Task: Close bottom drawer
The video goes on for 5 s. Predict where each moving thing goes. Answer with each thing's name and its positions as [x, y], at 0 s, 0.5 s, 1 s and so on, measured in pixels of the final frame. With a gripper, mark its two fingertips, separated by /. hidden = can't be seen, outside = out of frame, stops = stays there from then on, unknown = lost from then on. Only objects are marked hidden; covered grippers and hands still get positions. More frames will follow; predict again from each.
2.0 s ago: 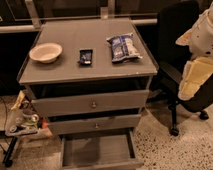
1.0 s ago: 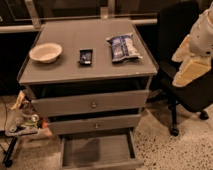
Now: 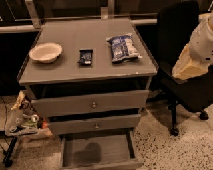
robot gripper: [172, 73]/[174, 76] [159, 97]/[160, 101] [147, 129]/[148, 132] [147, 140]/[148, 143] [143, 145]/[144, 149] [132, 161]/[133, 163] [126, 169]/[127, 169] [125, 169]/[127, 169] [123, 169]/[125, 169] [121, 169]/[123, 169] [121, 169]/[122, 169]

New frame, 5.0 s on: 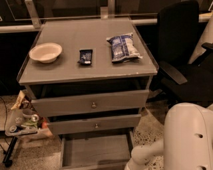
grey wooden drawer: [99, 150] [99, 150] [99, 150] [99, 149] [99, 149] [98, 148] [98, 146] [98, 144] stops
robot gripper: [121, 169]/[122, 169] [119, 169]/[120, 169] [116, 169]/[117, 169] [115, 169]/[116, 169] [114, 169]/[115, 169] [115, 168]/[115, 169] [116, 165]/[113, 169] [117, 163]/[113, 169] [116, 166]/[114, 169] [115, 168]/[114, 169] [113, 168]/[114, 169]

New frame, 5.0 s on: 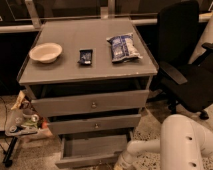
grey wooden drawer: [98, 144] [98, 144] [98, 144] [98, 143] [98, 143] [98, 141] [98, 136] stops
robot gripper: [113, 168]/[114, 169] [113, 165]/[114, 167] [112, 162]/[113, 164] [112, 162]/[113, 164] [112, 161]/[113, 164] [114, 157]/[111, 169] [116, 151]/[111, 169] [115, 154]/[111, 167] [113, 157]/[112, 165] [112, 157]/[113, 161] [112, 153]/[114, 155]

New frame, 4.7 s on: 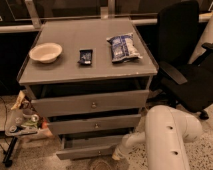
grey wooden drawer: [98, 136] [97, 135] [97, 134] [97, 132] [97, 132] [97, 129] stops
robot gripper: [112, 156]/[113, 158] [113, 152]/[114, 154] [113, 150]/[114, 152] [113, 149]/[115, 151] [114, 149]/[115, 152] [116, 143]/[112, 158] [116, 143]/[111, 159] [115, 145]/[112, 156] [114, 147]/[114, 152] [113, 146]/[115, 148] [113, 143]/[114, 145]

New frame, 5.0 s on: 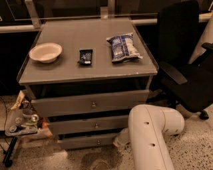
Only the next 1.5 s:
robot gripper: [113, 143]/[114, 145] [113, 143]/[114, 145] [114, 141]/[113, 147] [114, 140]/[111, 149]

